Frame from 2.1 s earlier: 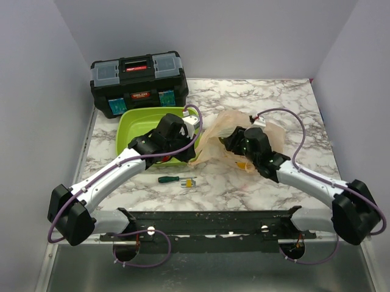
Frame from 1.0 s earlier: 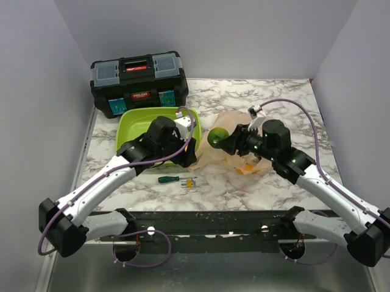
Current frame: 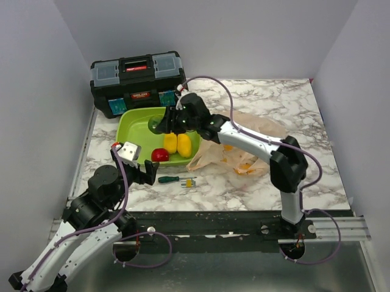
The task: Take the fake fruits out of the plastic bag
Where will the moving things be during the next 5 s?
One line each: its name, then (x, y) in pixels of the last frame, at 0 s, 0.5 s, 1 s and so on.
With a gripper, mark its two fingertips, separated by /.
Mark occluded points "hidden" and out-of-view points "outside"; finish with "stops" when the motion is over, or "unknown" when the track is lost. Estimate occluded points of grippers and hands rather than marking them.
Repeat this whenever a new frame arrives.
translucent plastic bag: (238, 144) (238, 144) (239, 145) (239, 145) (240, 145) (241, 144) (242, 144) (242, 142) (244, 145) stops
green lime: (157, 125) (155, 132) (157, 138) (158, 141) hidden hidden hidden hidden (161, 137) stops
robot's left gripper: (138, 154)/(158, 162) (139, 152)/(160, 160) (139, 152)/(160, 160) (141, 151)/(161, 159) (144, 152)/(164, 160) (166, 157)/(183, 167) (191, 162)/(202, 167) (210, 159)/(210, 159) (208, 170)/(208, 170) (209, 173)/(209, 174) (210, 174)/(210, 174)
robot's right gripper: (158, 129)/(165, 129) (154, 141)/(163, 140) (157, 146)/(165, 145) (155, 144)/(168, 142) (178, 130)/(192, 128) (214, 150)/(227, 148) (238, 157)/(253, 157) (262, 163)/(276, 167) (251, 165)/(262, 169) (230, 148)/(240, 152) (251, 150)/(262, 159)

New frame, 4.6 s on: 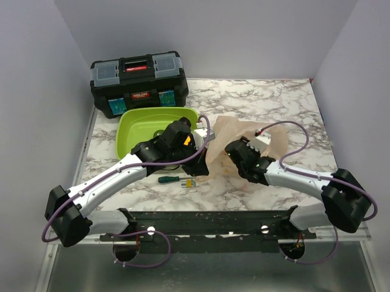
dark purple plum: hidden hidden hidden hidden hidden hidden (239, 150) (238, 151) (228, 145) (190, 126) (168, 118)
robot's left gripper: (209, 173)/(209, 173) (210, 174)/(210, 174) (210, 175)/(210, 175) (210, 173)/(210, 173) (209, 172)/(209, 172) (209, 173)/(209, 173) (207, 172)/(207, 172) (202, 167)/(211, 175) (163, 149)/(181, 163) (132, 153)/(156, 161) (129, 152)/(154, 159)
robot's right gripper: (237, 148)/(247, 154) (253, 147)/(267, 158) (256, 143)/(272, 155) (257, 144)/(271, 154) (256, 150)/(267, 157) (242, 152)/(254, 158) (233, 146)/(243, 150) (234, 146)/(244, 149) (221, 145)/(231, 146) (177, 118)/(188, 119) (162, 116)/(175, 118)

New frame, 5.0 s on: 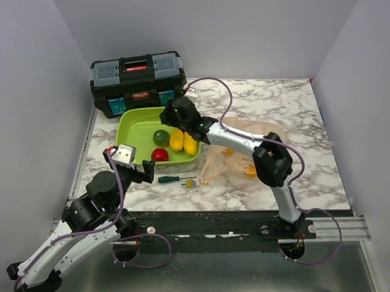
robot's left gripper: (130, 151)/(154, 159) (128, 151)/(153, 158) (129, 151)/(153, 158) (129, 151)/(154, 159) (134, 151)/(158, 160) (166, 152)/(185, 166) (196, 156)/(211, 169) (206, 169)/(209, 171) (210, 164)/(211, 164) (214, 159)/(215, 160) (212, 165)/(212, 166)
robot's right gripper: (162, 116)/(175, 118) (160, 116)/(174, 117) (161, 121)/(176, 121) (162, 122)/(178, 121) (175, 115)/(193, 113) (217, 143)/(233, 139) (227, 155)/(244, 154) (233, 154)/(250, 155) (238, 147)/(249, 151) (248, 139)/(258, 145) (242, 136)/(250, 141)

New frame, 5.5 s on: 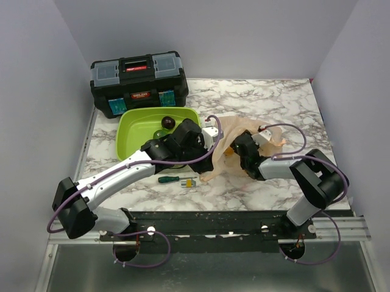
bunch of red grapes: hidden hidden hidden hidden (232, 144) (236, 138) (222, 130) (181, 130) (155, 141) (148, 151) (149, 153)
robot's left gripper: (213, 168)/(213, 168) (215, 170)/(215, 170) (215, 169)/(215, 169) (214, 169)/(214, 169) (214, 170)/(214, 170) (210, 166)/(214, 170) (173, 149)/(191, 164) (138, 155)/(160, 166) stops
robot's right gripper: (236, 138)/(242, 143) (236, 130)/(244, 137) (231, 125)/(238, 131) (234, 128)/(236, 129) (235, 139)/(236, 140) (238, 136)/(240, 136) (230, 122)/(231, 122) (176, 123)/(177, 123) (147, 133)/(148, 133) (147, 151)/(149, 151) (143, 151)/(153, 149)

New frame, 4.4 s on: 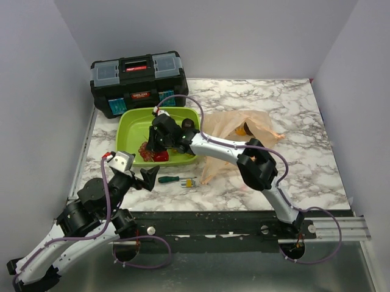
robot's left gripper: (135, 155)/(158, 165) (136, 155)/(159, 165) (138, 155)/(160, 166) (158, 157)/(178, 171) (195, 156)/(211, 169) (205, 164)/(209, 167) (209, 159)/(209, 159) stops
robot's right gripper: (147, 149)/(149, 149) (144, 152)/(151, 150) (146, 136)/(159, 133) (202, 141)/(217, 139) (227, 142)/(244, 143) (235, 138)/(248, 138) (234, 136)/(244, 136) (233, 129)/(246, 128) (234, 129)/(248, 126) (241, 122)/(257, 119) (255, 121)/(273, 123)

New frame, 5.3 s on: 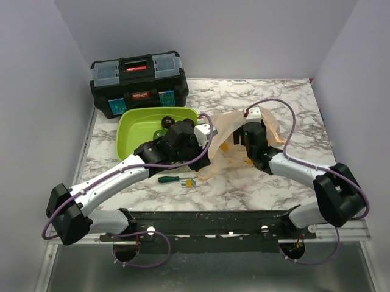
translucent plastic bag: (240, 140) (237, 141) (236, 141) (235, 140) (235, 140) (236, 138) (235, 134) (233, 129) (233, 125) (236, 128) (239, 132)
robot's right gripper: (238, 131)/(256, 129) (229, 128)/(248, 130) (230, 126)/(248, 128) (226, 122)/(241, 124) (237, 126)/(240, 126) (236, 121)/(251, 124) (232, 115)/(248, 122) (227, 104)/(240, 111) (223, 104)/(236, 110) (228, 109)/(240, 114) (235, 126)/(247, 132)

